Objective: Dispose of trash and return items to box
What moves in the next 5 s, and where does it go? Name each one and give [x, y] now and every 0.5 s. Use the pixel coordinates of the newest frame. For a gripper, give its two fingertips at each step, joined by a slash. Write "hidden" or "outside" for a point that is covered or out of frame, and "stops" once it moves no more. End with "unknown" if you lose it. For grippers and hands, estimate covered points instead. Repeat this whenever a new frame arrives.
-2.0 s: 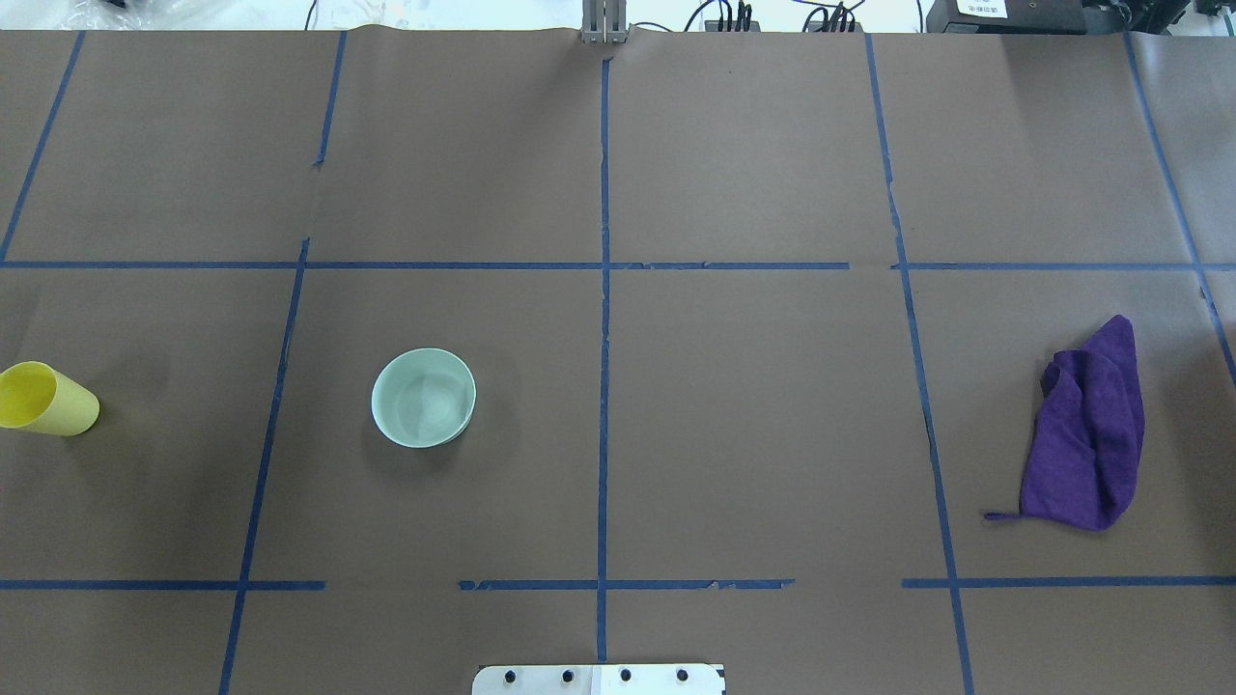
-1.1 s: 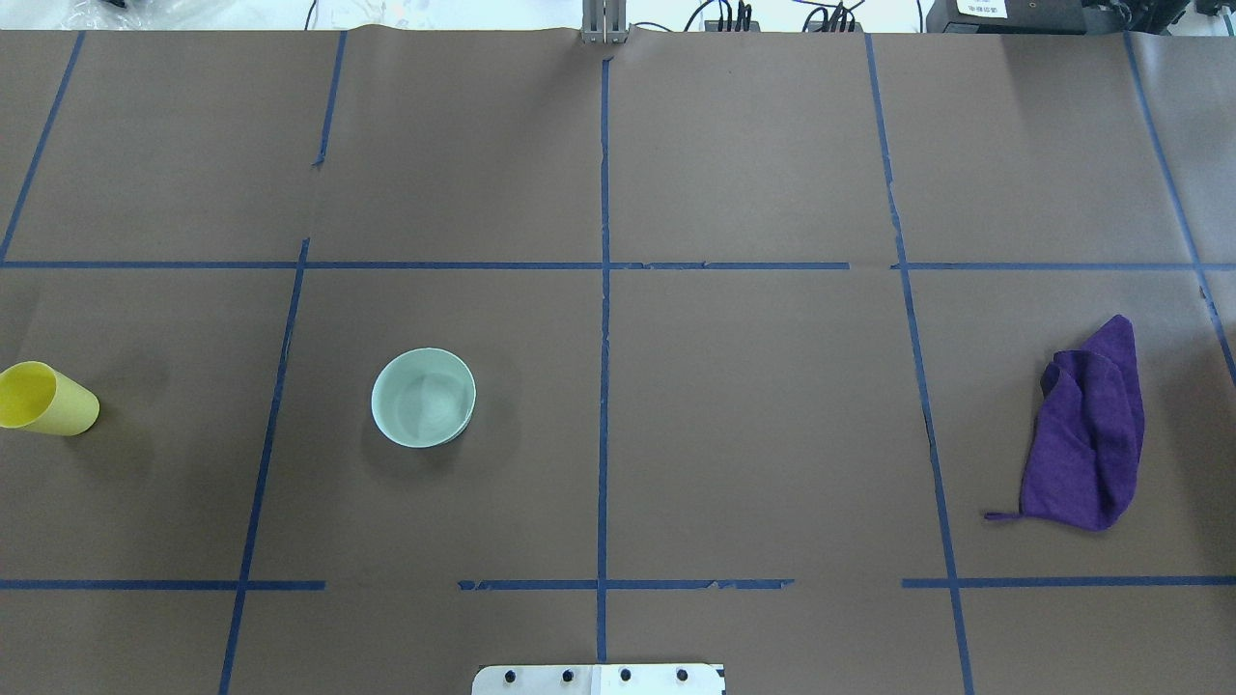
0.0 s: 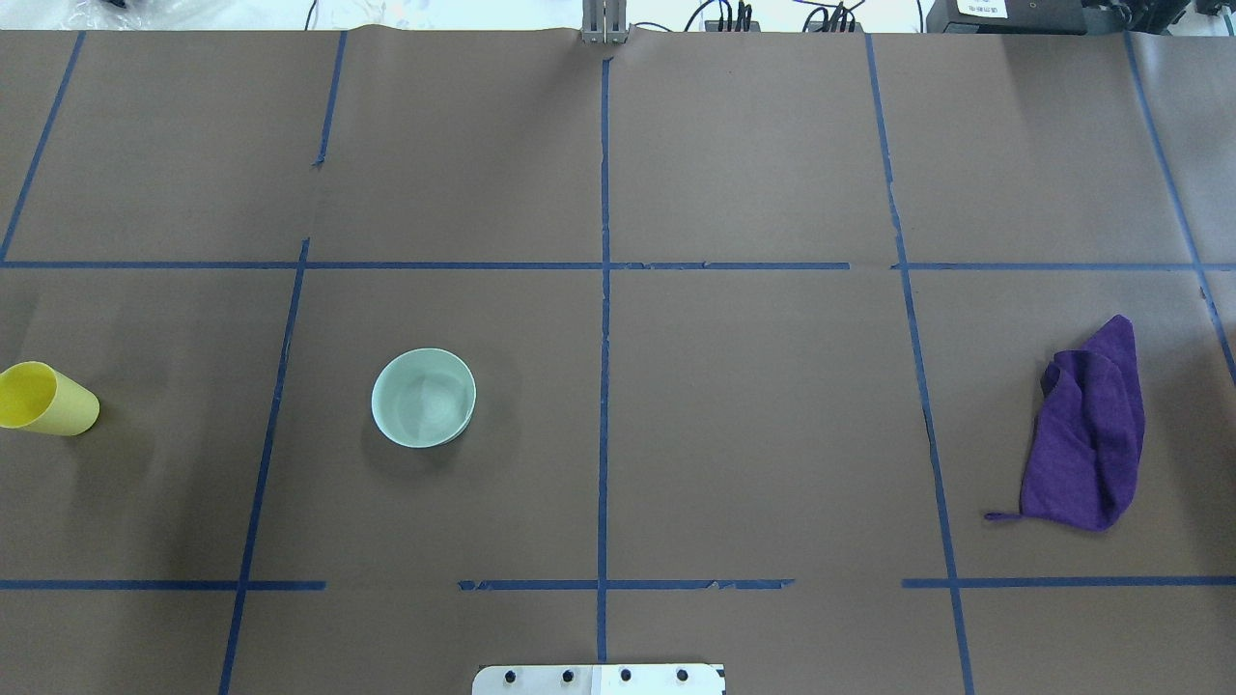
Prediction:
yellow plastic cup: [46, 400] [46, 400] [46, 399] [46, 394] [46, 388] [34, 363] hidden hidden hidden hidden hidden
robot's left gripper: outside outside/[14, 387] outside/[29, 395] outside/[35, 400] [20, 396]/[22, 396] [5, 363]/[7, 363] outside outside outside outside outside
robot's right gripper: outside outside outside outside outside outside outside outside [1133, 327]/[1199, 331] [1072, 375]/[1139, 375] [1057, 396]/[1122, 395]

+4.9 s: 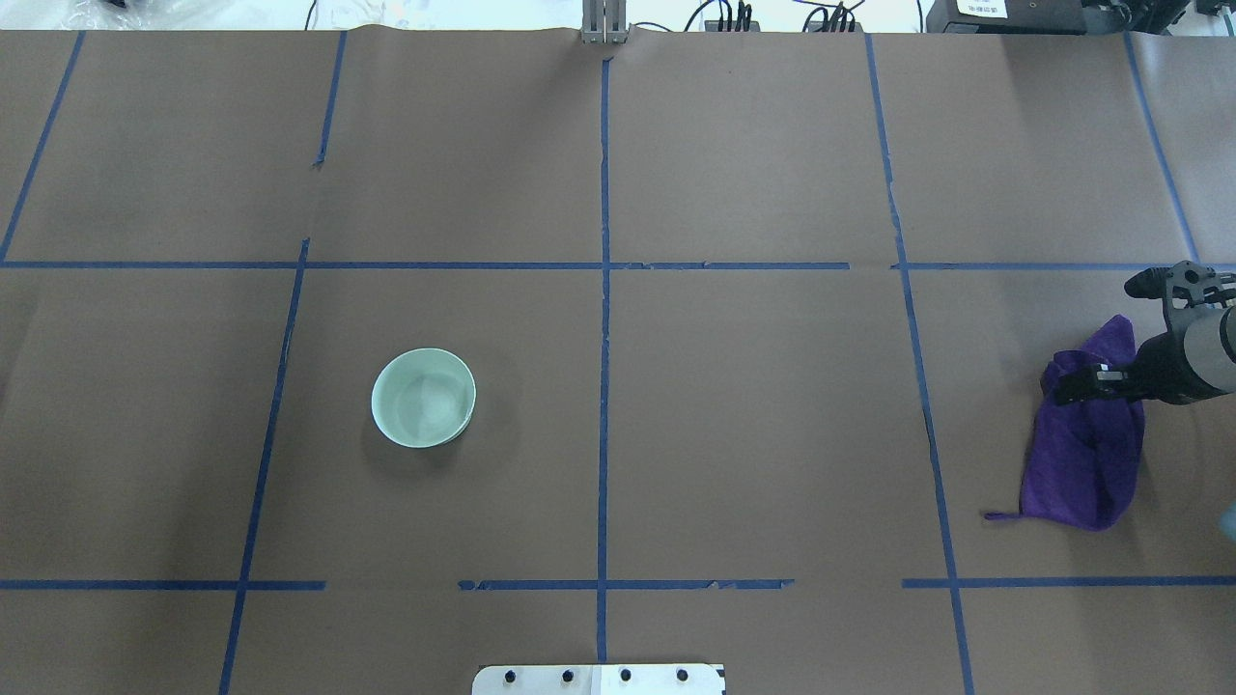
purple cloth: [1087, 430] [1082, 424] [1089, 398] [1130, 352] [1171, 305] [1188, 277] [1188, 266] [1190, 267] [1201, 270] hidden hidden
robot's left gripper: outside outside outside outside outside outside outside outside outside outside/[52, 211] [77, 249]/[157, 241]
robot's right gripper: [1059, 395]/[1123, 393] [1073, 397]/[1088, 397] [1093, 366]/[1097, 366] [1150, 318]/[1156, 318] [1224, 264]/[1230, 264] outside outside outside outside outside outside

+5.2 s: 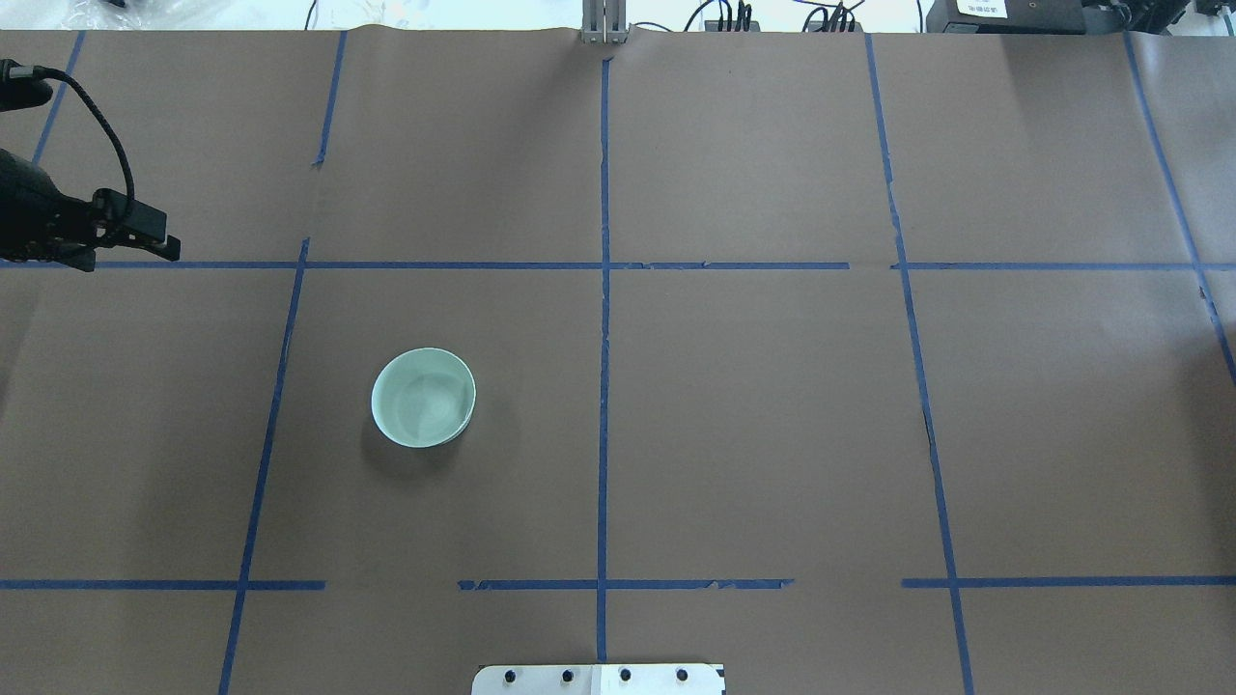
pale green bowl: [423, 398] [423, 398] [423, 398] [423, 398] [423, 398] [424, 397] [426, 396] [383, 361] [323, 313] [263, 265] hidden
robot's left gripper: [99, 262]/[177, 253] [185, 309]/[259, 296] [271, 349]/[344, 334] [338, 390]/[408, 375] [342, 403]/[405, 390] [354, 411]/[409, 398] [375, 410]/[403, 403] [375, 403]/[377, 403] [292, 331]/[294, 330] [188, 263]/[191, 263] outside

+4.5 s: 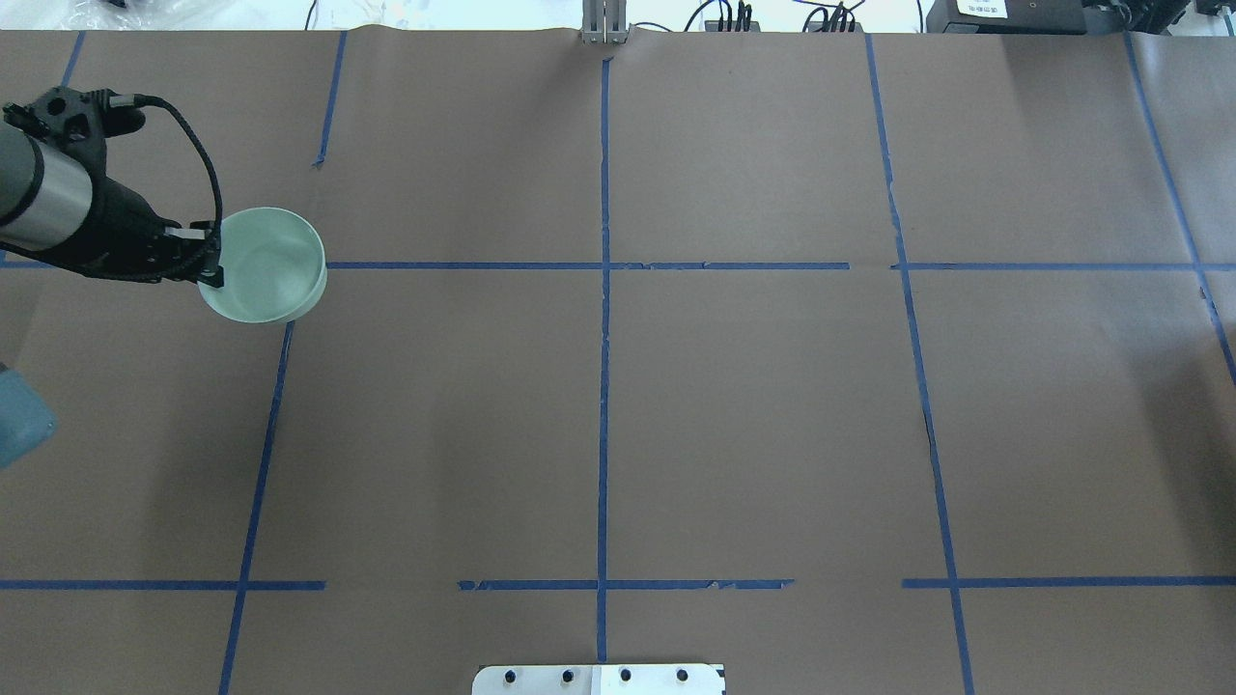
robot's left gripper: [188, 263]/[191, 263] outside outside outside outside outside outside outside outside outside outside

